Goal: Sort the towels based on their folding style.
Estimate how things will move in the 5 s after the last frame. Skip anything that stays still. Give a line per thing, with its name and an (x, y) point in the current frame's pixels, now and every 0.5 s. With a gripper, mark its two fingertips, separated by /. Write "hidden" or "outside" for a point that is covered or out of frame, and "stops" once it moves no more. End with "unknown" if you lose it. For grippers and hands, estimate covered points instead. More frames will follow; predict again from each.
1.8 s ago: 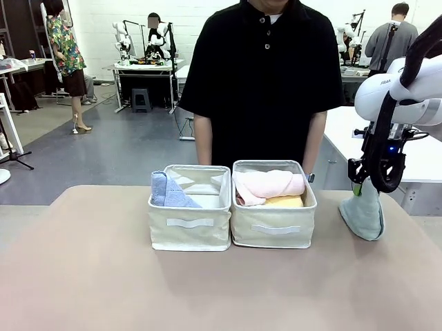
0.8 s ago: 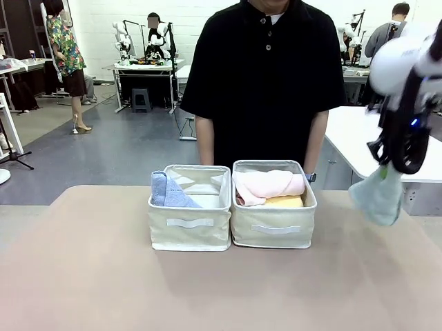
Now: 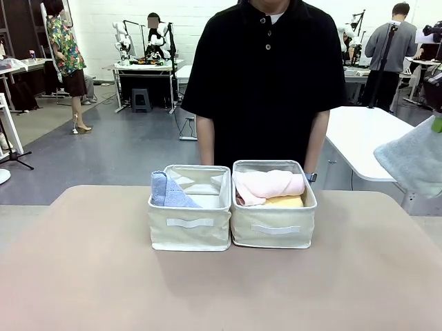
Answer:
light green towel: (419, 158) (344, 131) (269, 126) (210, 132) (211, 132) (207, 141) (201, 155) (195, 162) (197, 165) (204, 169) (205, 179)
robot's right gripper: outside/(438, 131) (394, 114)/(387, 116) (241, 94)/(237, 98) (223, 112)/(222, 116) (225, 111)/(223, 115) (221, 123)/(219, 125) (216, 135)/(214, 138) (205, 142)/(204, 144) (209, 147)/(209, 150) (216, 145)/(216, 148) (218, 159)/(218, 162)

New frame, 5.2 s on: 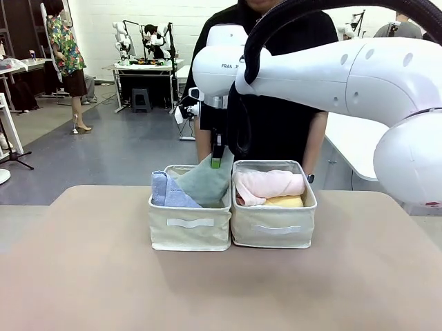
robot's right gripper: (215, 165)/(215, 168) (209, 174)/(209, 177) (207, 183)/(207, 186) (208, 186)/(207, 191) (209, 182)/(207, 192) (209, 179)/(207, 192) (210, 173)/(207, 186) (250, 137)/(241, 150) (313, 140)/(297, 155) (351, 127)/(333, 138) (347, 127)/(329, 138)

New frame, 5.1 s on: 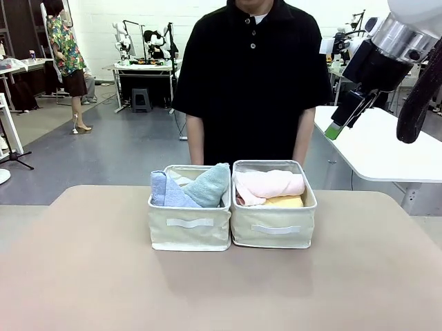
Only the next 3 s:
robot's right gripper: (347, 127)/(329, 138) (351, 120)/(340, 133) outside outside outside outside outside

